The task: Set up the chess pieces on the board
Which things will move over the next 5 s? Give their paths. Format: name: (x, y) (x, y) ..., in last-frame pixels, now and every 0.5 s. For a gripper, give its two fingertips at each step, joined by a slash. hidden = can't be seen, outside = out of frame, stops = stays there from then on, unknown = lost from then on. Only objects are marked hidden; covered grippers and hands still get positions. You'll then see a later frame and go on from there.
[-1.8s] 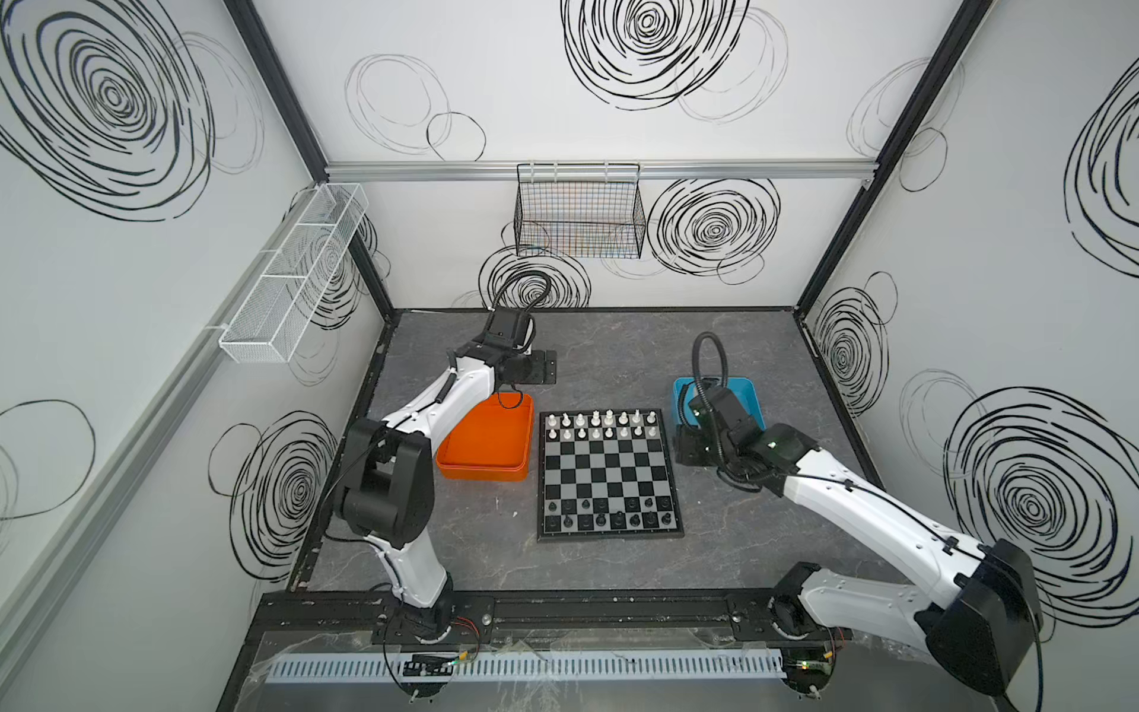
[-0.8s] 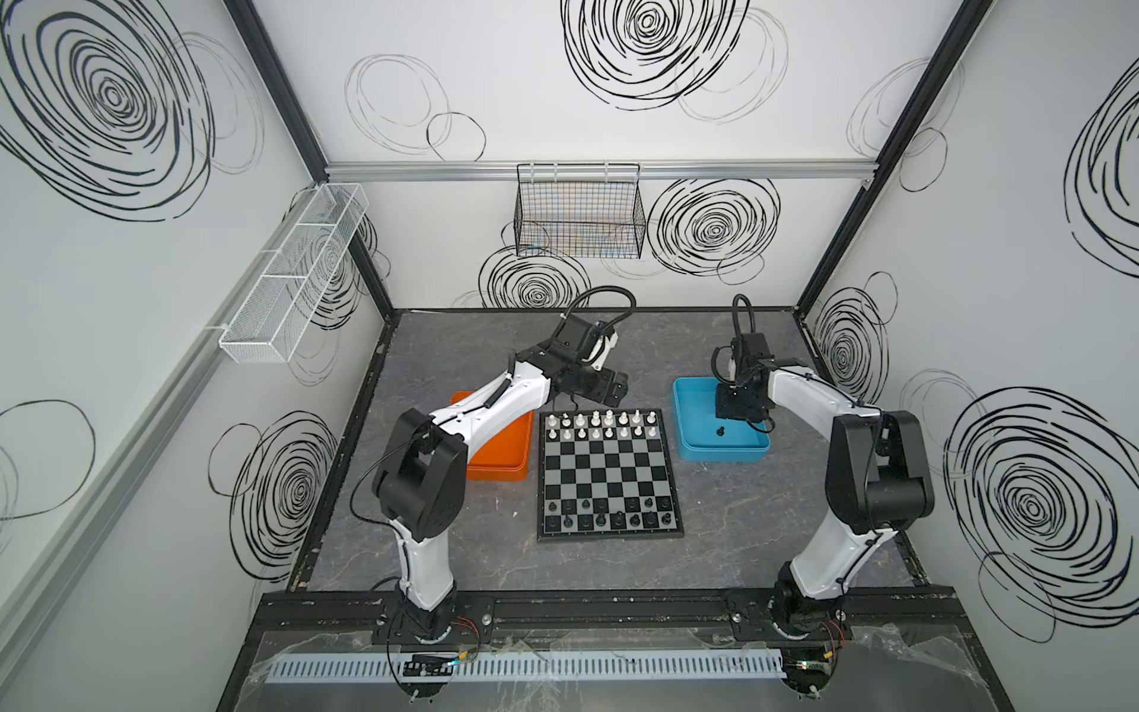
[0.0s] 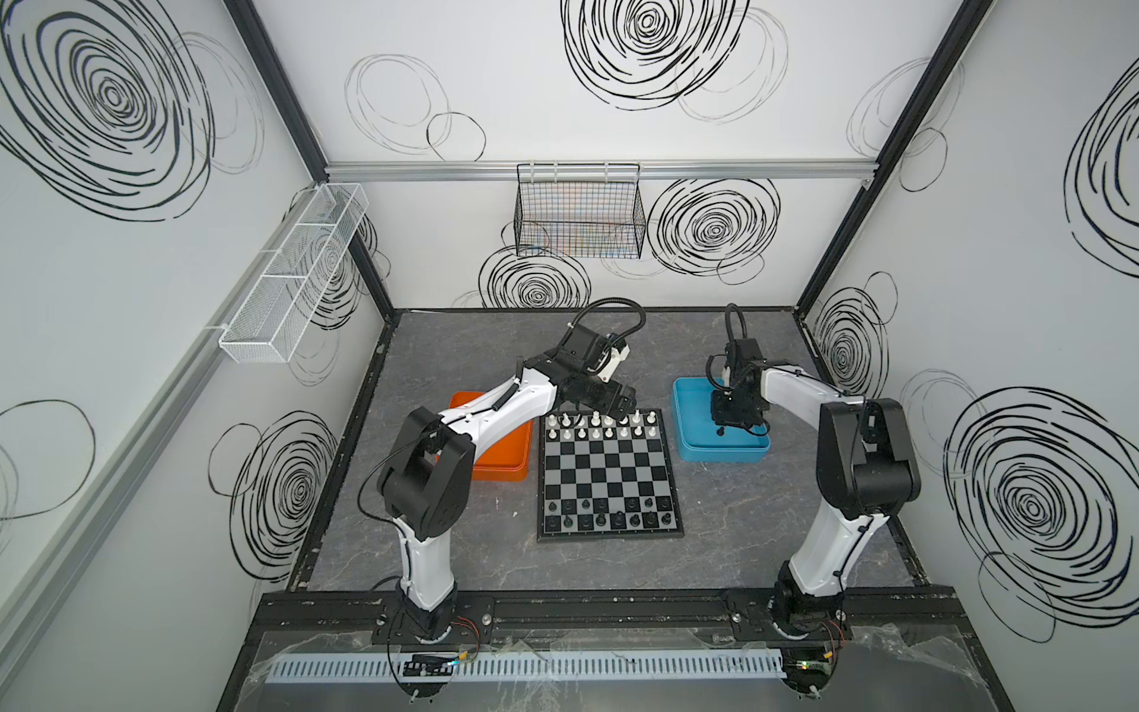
left gripper: (635, 393)/(625, 420) (635, 393)/(625, 420) (635, 393)/(625, 420) (628, 387)/(618, 414) (614, 378)/(604, 404) (602, 370)/(593, 395) (603, 370)/(594, 396) (603, 370)/(594, 397) (603, 370)/(594, 397) (600, 368)/(592, 395) (579, 357)/(574, 384)
right gripper: (715, 425)/(721, 415) (715, 428)/(722, 421) (717, 430)/(723, 425) (720, 430)/(725, 425) (718, 425)/(724, 421) (714, 420)/(719, 417) (712, 420)/(717, 417) (712, 420)/(717, 417) (712, 420)/(717, 417) (706, 415)/(711, 410) (653, 438)/(653, 431)

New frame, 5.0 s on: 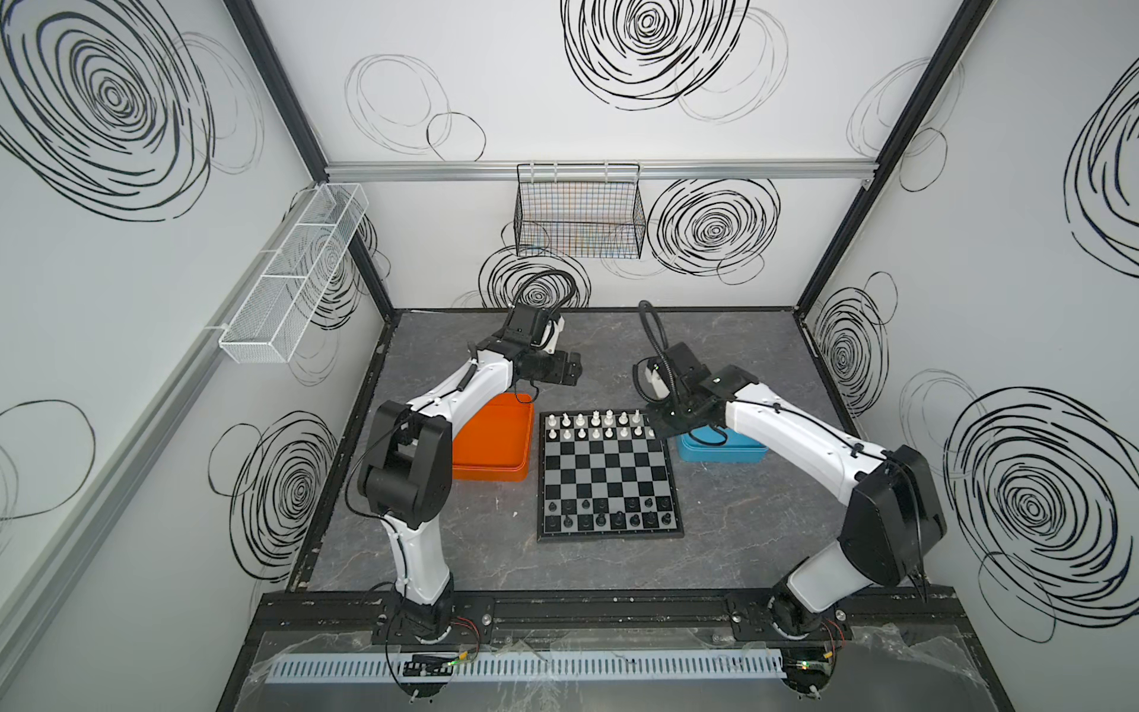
left gripper: (580, 358)/(575, 384) (561, 344)/(559, 372) (555, 340)/(555, 368) (555, 340)/(555, 368) (555, 340)/(555, 368) (555, 340)/(555, 368) (557, 341)/(557, 368) (554, 339)/(554, 366) (543, 332)/(543, 361) (523, 331)/(524, 363) (490, 340)/(493, 375)
right gripper: (655, 434)/(655, 427) (625, 482)/(623, 476) (618, 504)/(613, 499) (618, 509)/(612, 503) (618, 509)/(612, 504) (618, 509)/(612, 504) (618, 510)/(612, 503) (626, 494)/(618, 483) (642, 454)/(638, 436) (667, 413)/(667, 391) (706, 372)/(712, 348)

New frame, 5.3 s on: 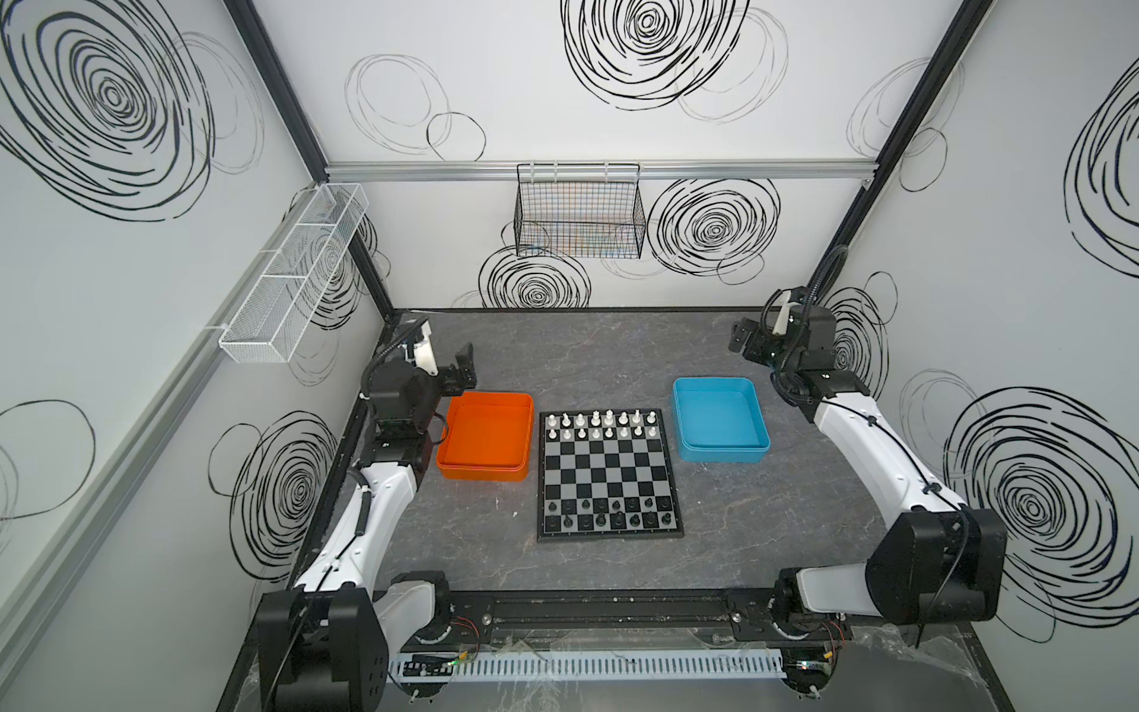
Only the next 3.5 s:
left gripper: (470, 345)/(475, 383) (491, 399)/(495, 434) stops
right gripper: (730, 347)/(739, 322) (751, 365)/(756, 336) (747, 436)/(758, 406) (731, 441)/(739, 409) stops

